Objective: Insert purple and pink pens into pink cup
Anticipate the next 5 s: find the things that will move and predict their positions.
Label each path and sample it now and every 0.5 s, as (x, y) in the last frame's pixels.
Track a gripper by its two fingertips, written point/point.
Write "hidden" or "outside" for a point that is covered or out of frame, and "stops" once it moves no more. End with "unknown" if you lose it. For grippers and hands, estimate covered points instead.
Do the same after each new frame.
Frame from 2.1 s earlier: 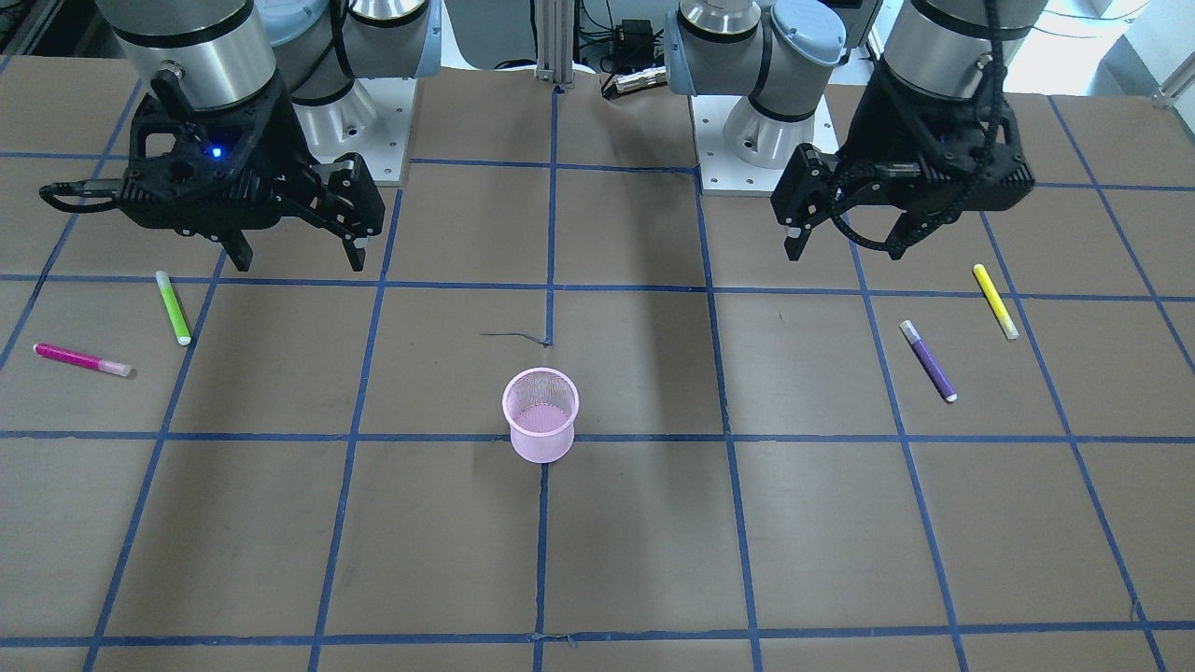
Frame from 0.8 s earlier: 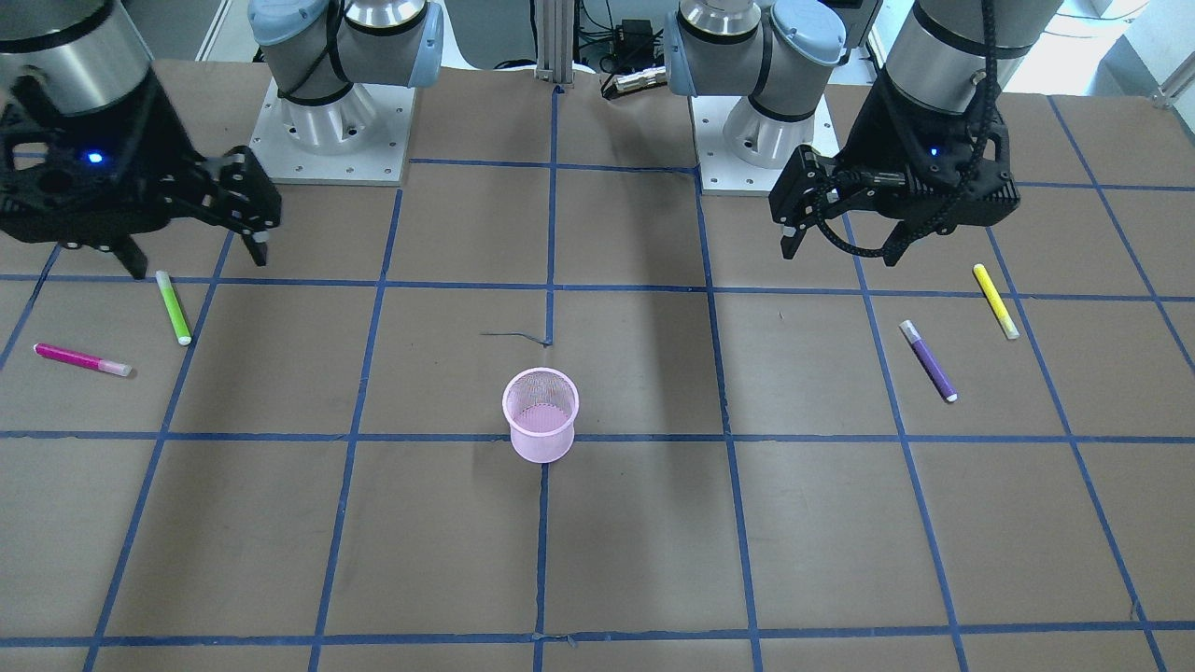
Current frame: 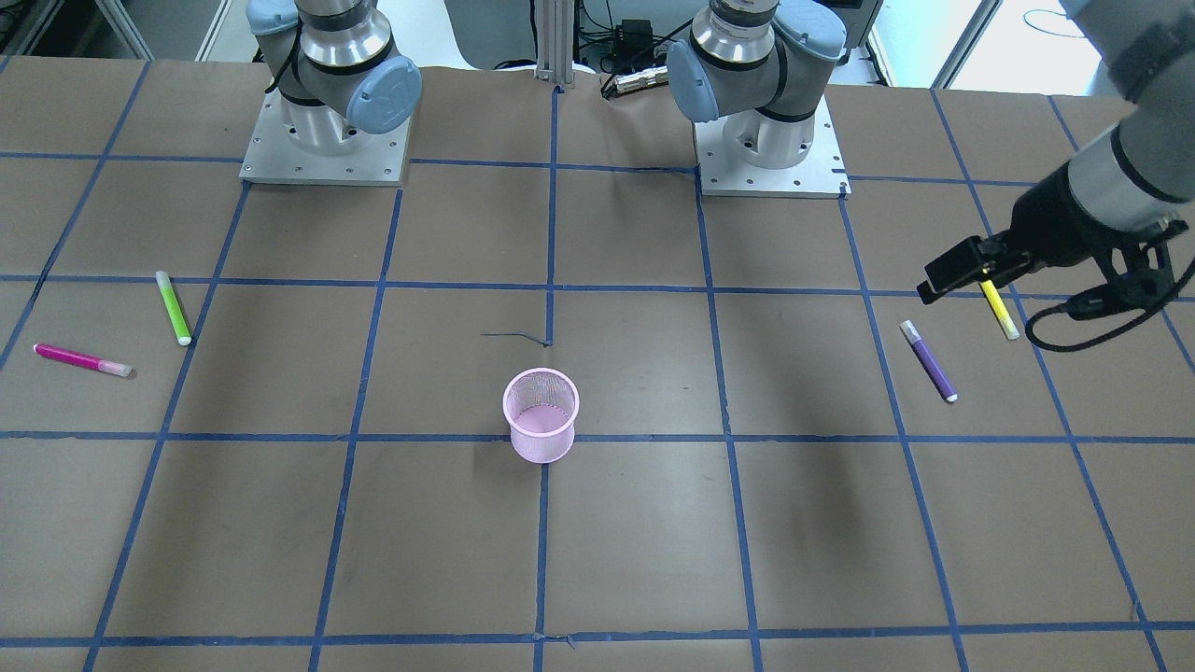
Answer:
pink pen: (82, 360) (82, 360) (82, 360) (82, 360) (82, 360) (82, 360) (59, 347) (37, 334) (49, 321) (160, 308) (296, 335)
robot's left gripper: (988, 287)/(925, 302) (986, 355)/(936, 376) (991, 364)/(938, 384) (985, 373)/(939, 391) (965, 379)/(932, 393) (959, 384)/(930, 397) (950, 389)/(935, 395) (951, 389)/(942, 392) stops
robot's right gripper: outside outside outside (28, 304)/outside (77, 327)/(41, 377) (80, 335)/(48, 379) (64, 354)/(54, 367) (19, 336)/(7, 350) outside (122, 294)/(109, 311) (311, 321)/(302, 337)

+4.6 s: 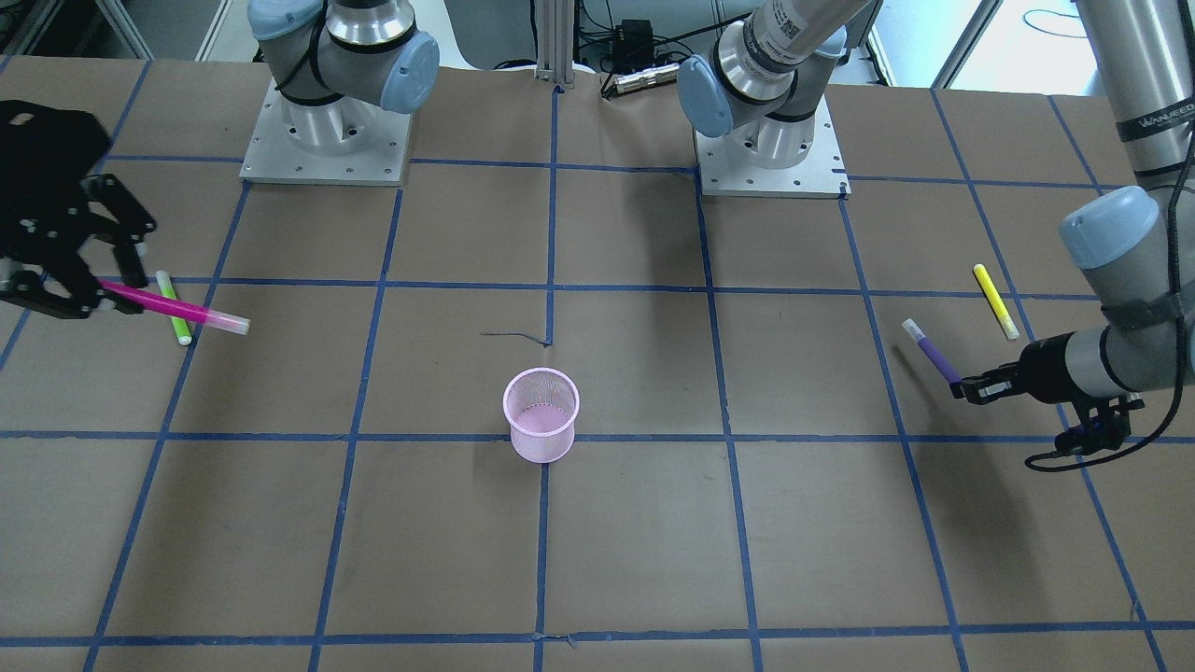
pink pen: (174, 306) (312, 339) (451, 372) (521, 393) (524, 401) (527, 409) (532, 403) stops
purple pen: (932, 357) (930, 360) (929, 363) (930, 363) (934, 362) (936, 360) (896, 359) (819, 359) (678, 361) (577, 359) (548, 360)
robot's left gripper: (961, 387)/(951, 391) (958, 391)/(949, 394) (957, 392)/(948, 395) (956, 392)/(948, 395) (953, 392)/(944, 395) (965, 389)/(956, 392) (951, 384)/(942, 386) (872, 391)/(861, 393) (715, 379)/(701, 379) (598, 369)/(583, 365) (558, 363)/(542, 358)
robot's right gripper: (147, 297)/(134, 314) (333, 323)/(325, 340) (465, 357)/(460, 372) (497, 374)/(493, 389) (505, 373)/(503, 388) (517, 371)/(514, 394) (503, 350)/(489, 413) (357, 309)/(292, 372) (294, 258)/(186, 290) (325, 261)/(221, 261) (347, 262)/(246, 259)

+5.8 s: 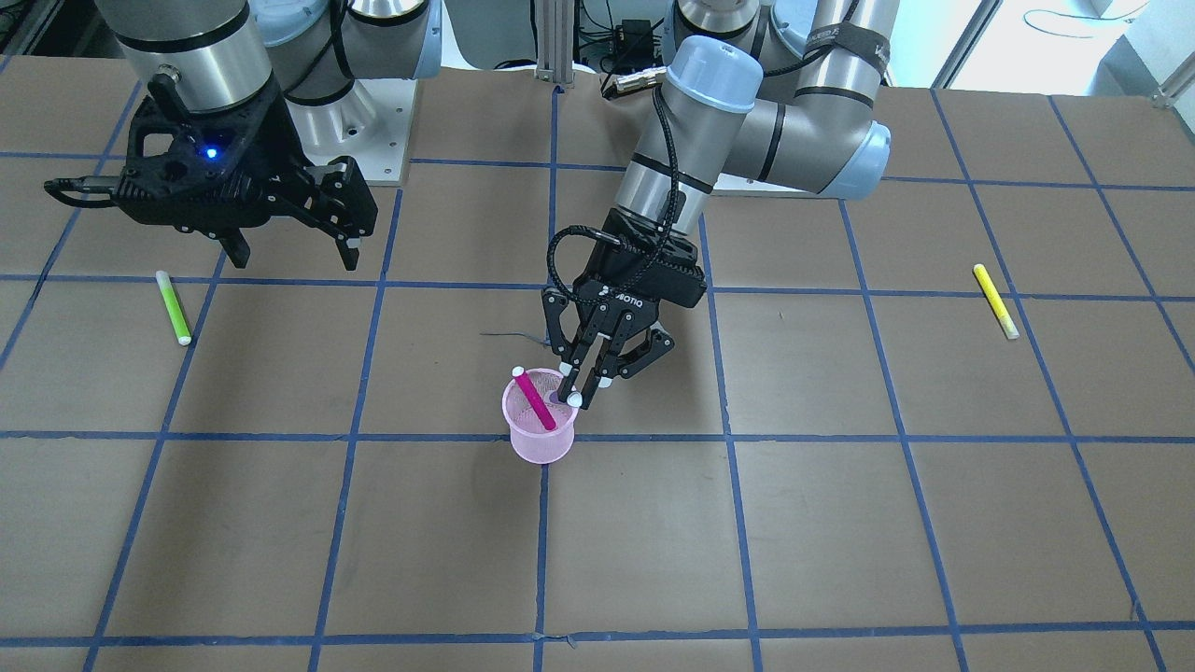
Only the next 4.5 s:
purple pen: (564, 398) (561, 400) (559, 403) (548, 415) stops
robot's left gripper: (576, 403)/(560, 398) (576, 412)/(560, 407) (569, 410)/(554, 405) (577, 417)/(546, 407) (643, 422)/(565, 403) (799, 367)/(712, 359) (925, 263)/(838, 255) (870, 236)/(777, 233) (866, 233)/(771, 229) (890, 230)/(796, 222)

